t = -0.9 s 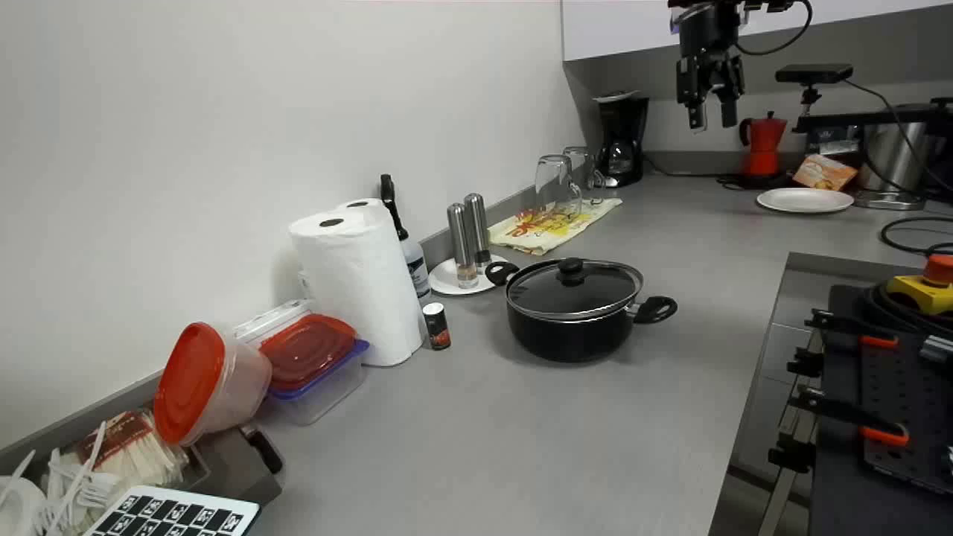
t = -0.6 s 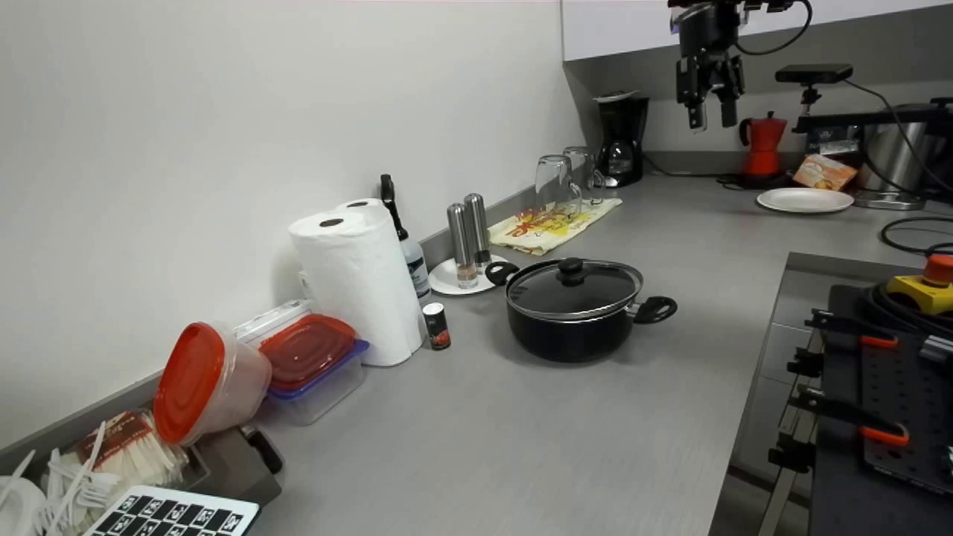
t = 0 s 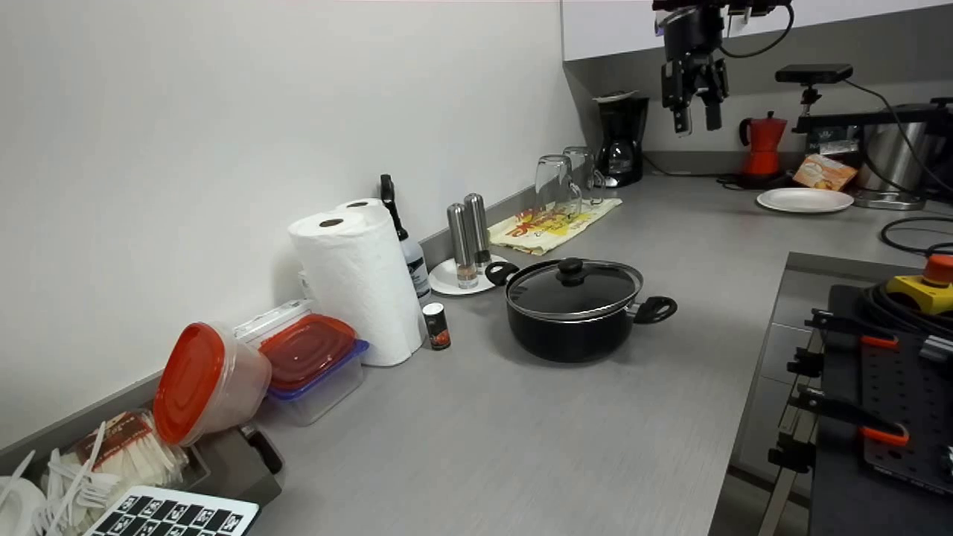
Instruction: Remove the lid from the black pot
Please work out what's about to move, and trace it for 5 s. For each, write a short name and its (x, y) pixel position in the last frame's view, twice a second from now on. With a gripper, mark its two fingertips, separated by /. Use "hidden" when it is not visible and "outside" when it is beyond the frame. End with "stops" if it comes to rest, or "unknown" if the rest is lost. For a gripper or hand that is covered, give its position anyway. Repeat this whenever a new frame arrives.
gripper: (715, 130)/(687, 137) (632, 152)/(601, 159) (579, 185)/(543, 190) (575, 217)/(538, 225) (575, 235)/(539, 245) (588, 248)/(551, 262) (590, 251)/(554, 266) stops

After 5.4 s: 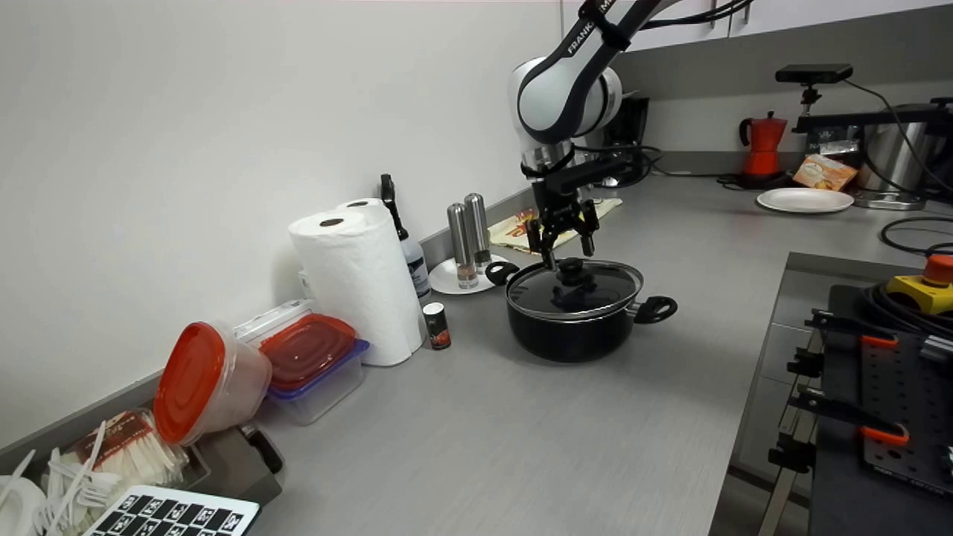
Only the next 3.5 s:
glass pot lid with black knob: (573, 287) (571, 284) (568, 280) (547, 275) (523, 301) (505, 354) (493, 416) (487, 450)
gripper: (588, 256)/(554, 272) (580, 264)/(561, 273) (575, 259)/(556, 267) (555, 244)/(536, 251) (524, 267)/(504, 278) (504, 316)/(483, 333) (474, 375)/(450, 394) (497, 418)/(477, 441)

